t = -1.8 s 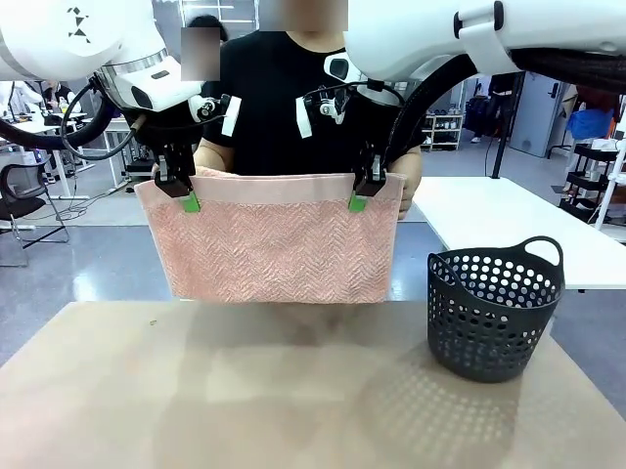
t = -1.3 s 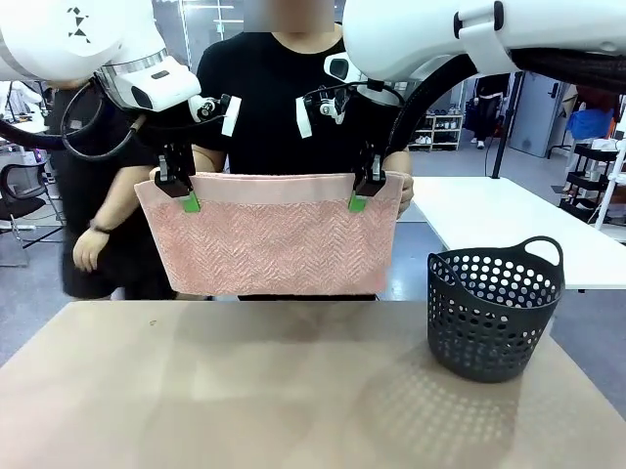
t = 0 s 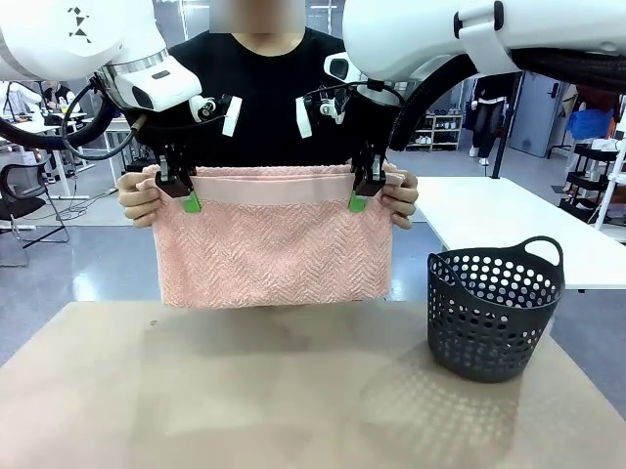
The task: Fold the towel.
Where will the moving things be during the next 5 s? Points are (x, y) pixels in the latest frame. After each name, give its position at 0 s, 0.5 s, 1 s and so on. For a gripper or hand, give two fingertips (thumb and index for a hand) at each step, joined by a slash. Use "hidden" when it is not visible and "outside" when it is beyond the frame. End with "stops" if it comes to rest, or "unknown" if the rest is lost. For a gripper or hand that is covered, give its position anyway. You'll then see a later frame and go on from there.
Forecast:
pink towel: (274, 235) (274, 234) (275, 231) (275, 233) (271, 239) (273, 255) (269, 340) (272, 339) (290, 339) (318, 338) (323, 337)
hand on the left: (155, 173)/(154, 183) (158, 173)/(155, 181) (161, 172)/(158, 180) (156, 174)/(154, 182) (147, 176)/(141, 185) (171, 200)/(159, 214) (186, 337)/(164, 355) (208, 326)/(182, 330) (261, 310)/(249, 304) (328, 308)/(340, 303) (325, 311)/(331, 306)
hand on the right: (387, 171)/(385, 180) (387, 170)/(385, 178) (390, 166)/(387, 174) (392, 171)/(389, 178) (393, 178)/(390, 185) (380, 205)/(380, 221) (349, 340)/(370, 356) (350, 330)/(365, 336) (350, 323)/(362, 324) (355, 322)/(366, 323) (355, 313)/(367, 321)
robot's left gripper: (195, 210)/(196, 208) (194, 213)/(197, 205) (189, 213)/(198, 186) (182, 174)/(189, 142) (102, 123)/(71, 99) (9, 133)/outside (14, 155)/outside stops
robot's right gripper: (355, 208)/(355, 209) (355, 207)/(355, 211) (354, 186)/(359, 213) (358, 133)/(359, 160) (463, 60)/(435, 81) (558, 91)/(516, 105) (571, 110)/(527, 122) stops

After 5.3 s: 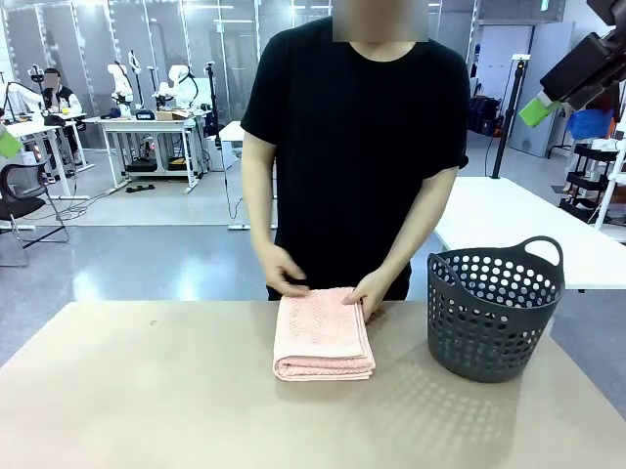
pink towel: (323, 336) (305, 367) (297, 389) stops
black perforated basket: (492, 311) (492, 311) (492, 311) (486, 305) (471, 290) (457, 276) (466, 211) (479, 192) (476, 187) (485, 187) (487, 187)
hand on the left: (306, 291)/(304, 278) (240, 286)/(237, 294) (228, 293)/(224, 302) (220, 298)/(214, 309) (250, 297)/(243, 308) (281, 297)/(272, 308) (360, 294)/(352, 302) (405, 290)/(391, 298) (411, 276)/(394, 282) (411, 257)/(395, 263) (421, 250)/(407, 256)
hand on the right: (344, 302)/(364, 320) (333, 337)/(351, 347) (341, 340)/(352, 349) (372, 302)/(372, 310) (401, 270)/(406, 277) (430, 239)/(440, 244) (432, 186)/(439, 197) (446, 176)/(449, 196) (450, 166)/(449, 186) (451, 169)/(450, 188) outside
robot's left gripper: (12, 153)/outside (12, 153)/outside (12, 153)/outside (12, 153)/outside (12, 153)/outside (12, 153)/outside (12, 153)/outside (15, 164)/outside (61, 244)/(27, 250) (132, 317)/(97, 332) (192, 346)/(159, 362)

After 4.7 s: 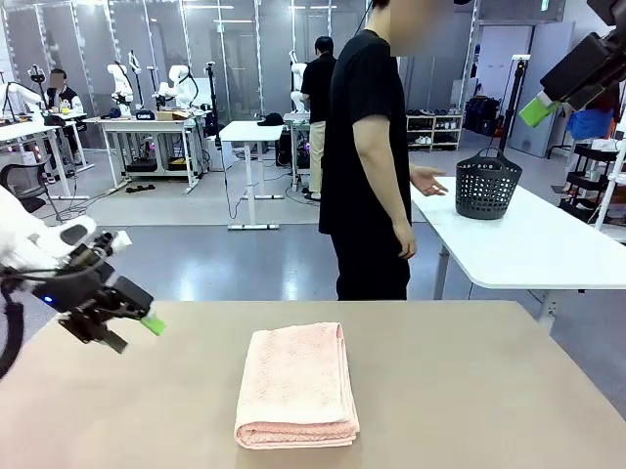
hand on the left: (414, 252)/(399, 257) (425, 249)/(412, 256) (419, 253)/(404, 260) (414, 265)/(398, 272) (416, 277)/(398, 284) (409, 274)/(392, 281) (401, 265)/(384, 272) (405, 255)/(389, 262) (400, 258)/(384, 264) stops
robot's left gripper: (159, 332)/(125, 347) (211, 348)/(180, 364) (246, 357)/(217, 377) (249, 356)/(220, 376) (250, 356)/(221, 376) (251, 355)/(222, 375) (256, 358)/(231, 380) (264, 358)/(242, 382) (266, 372)/(265, 373) stops

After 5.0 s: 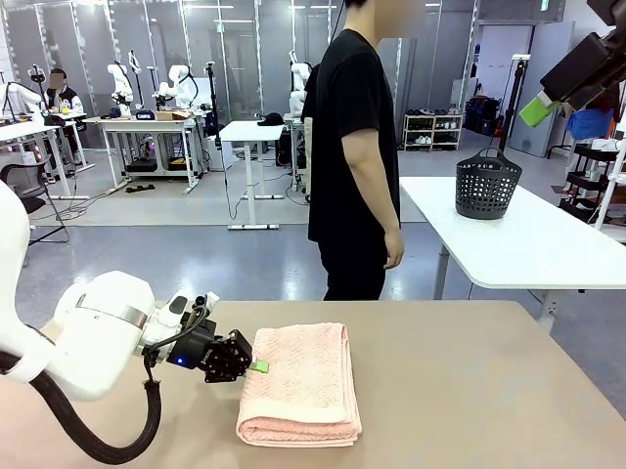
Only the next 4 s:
pink towel: (300, 386) (298, 386) (219, 380) (131, 373) (73, 374) (66, 377) stops
robot's left gripper: (267, 372)/(264, 375) (266, 372)/(263, 375) (214, 356)/(211, 359) (116, 344)/(113, 347) (54, 346)/(51, 349) (43, 341)/(20, 356) (32, 342)/outside (37, 353)/(2, 360) (32, 351)/outside

